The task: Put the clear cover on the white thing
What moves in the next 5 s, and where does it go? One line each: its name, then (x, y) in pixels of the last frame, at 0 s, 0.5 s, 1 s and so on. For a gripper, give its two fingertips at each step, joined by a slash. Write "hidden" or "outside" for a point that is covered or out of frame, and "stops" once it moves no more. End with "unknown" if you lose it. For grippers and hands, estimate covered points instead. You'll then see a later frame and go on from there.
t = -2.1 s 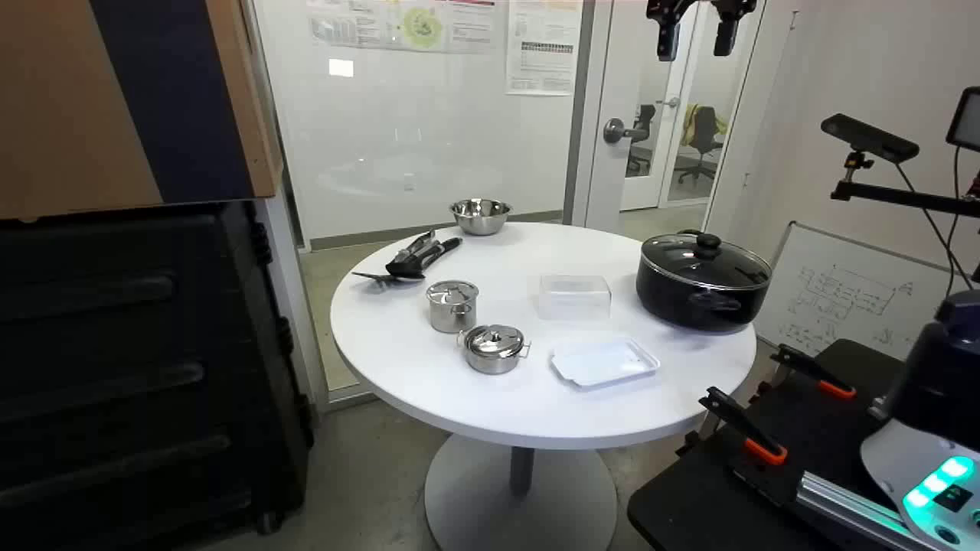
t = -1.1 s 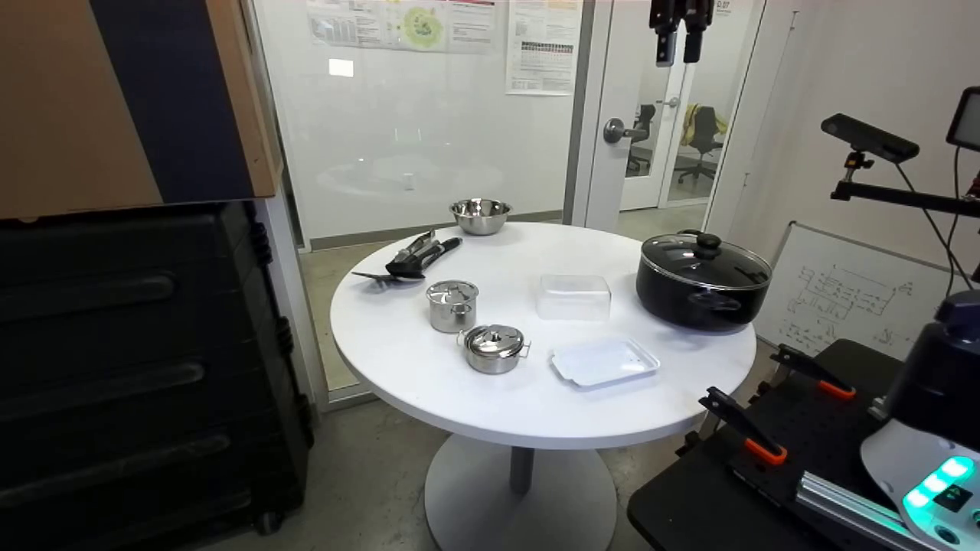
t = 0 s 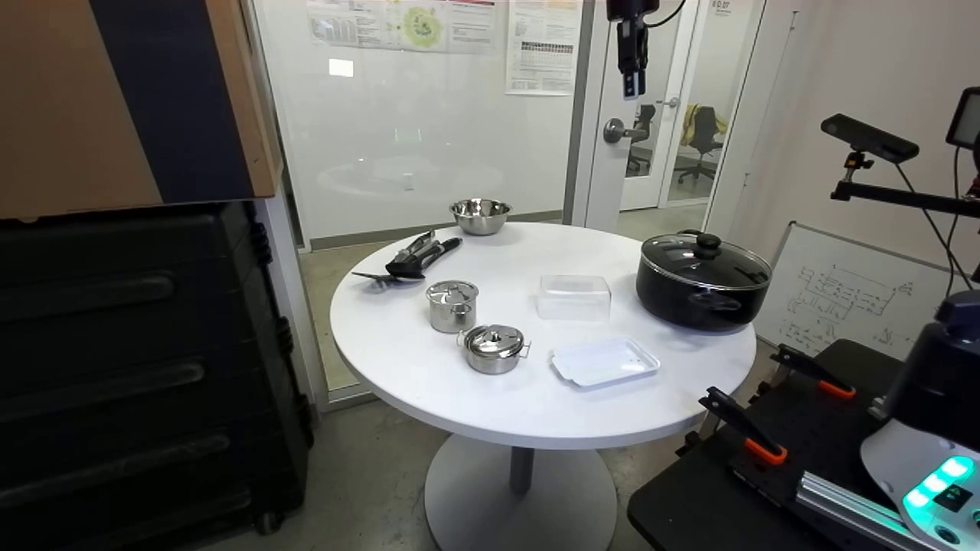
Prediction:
gripper: (640, 95)/(632, 101) (592, 124)/(599, 133) (592, 176)/(611, 185) (595, 185)/(615, 195) (593, 206)/(612, 218) (580, 242)/(598, 260) (579, 253)/(596, 271) (580, 261)/(596, 279) (578, 262)/(593, 281) (576, 271)/(589, 291) (571, 273)/(582, 293)

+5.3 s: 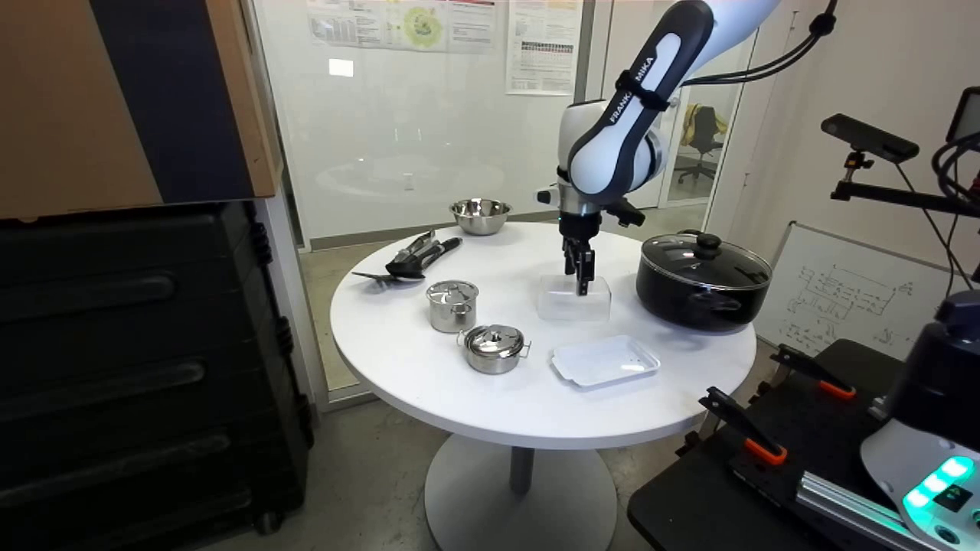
clear plastic cover: (574, 297) (574, 298) (574, 298) (578, 297) (589, 303) (612, 320) (618, 326) (621, 331) (623, 337) (620, 341) (613, 345)
gripper: (570, 275)/(581, 295) (570, 278)/(580, 298) (569, 284)/(579, 304) (560, 278)/(573, 297) (574, 285)/(599, 303) (598, 304)/(632, 320) (598, 309)/(634, 325) (600, 313)/(636, 329) (605, 320)/(640, 337) (602, 321)/(636, 339) (598, 327)/(631, 345)

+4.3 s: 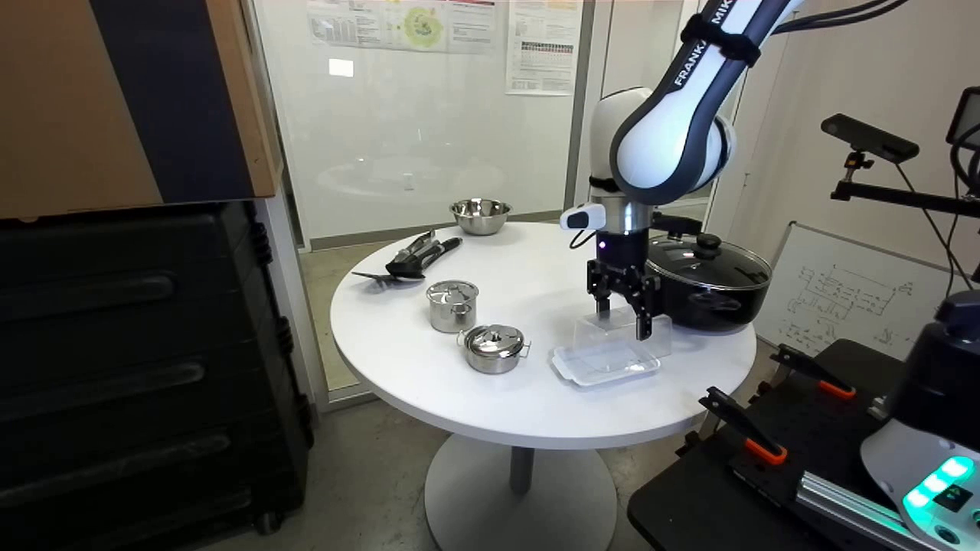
gripper: (604, 321)/(639, 338) (599, 325)/(632, 342) (594, 328)/(628, 346) (588, 324)/(620, 344) (590, 326)/(622, 347) stops

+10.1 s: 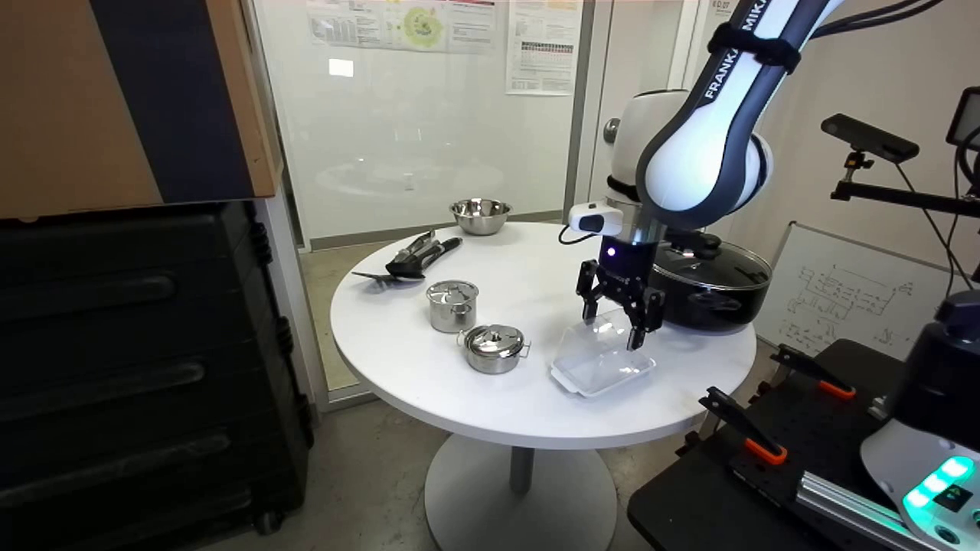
gripper: (588, 325)/(627, 348) (590, 324)/(628, 347) (592, 325)/(630, 348) (592, 325)/(631, 348) (592, 327)/(631, 350) (591, 326)/(631, 350) (590, 325)/(633, 350) (591, 324)/(633, 350) (582, 319)/(622, 345) (582, 334)/(637, 356) (612, 359)/(651, 366)

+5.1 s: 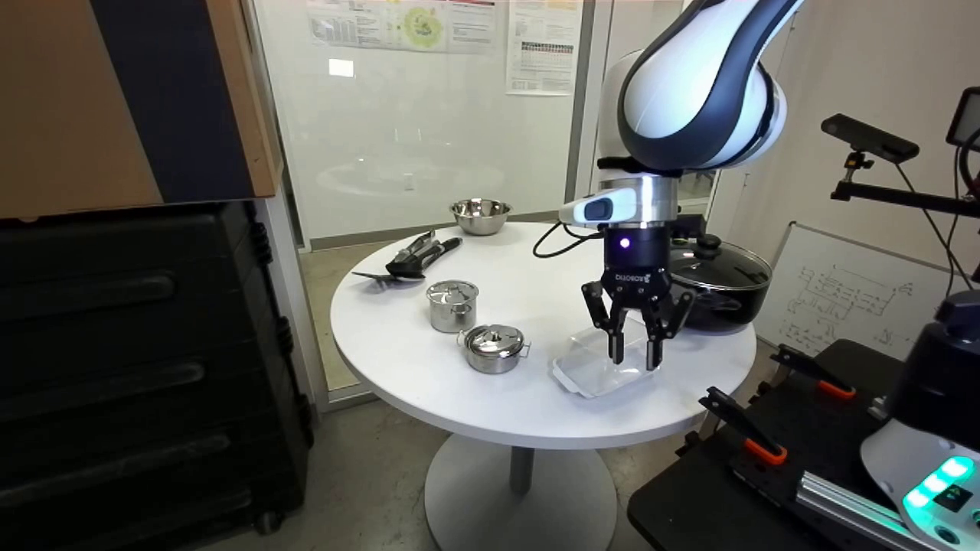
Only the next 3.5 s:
gripper: (616, 360)/(650, 366) (637, 357)/(638, 358) (635, 360)/(636, 360) (623, 367)/(624, 367) (610, 365)/(611, 366) (605, 364)/(606, 364) (607, 350)/(608, 351) (580, 284)/(582, 286)

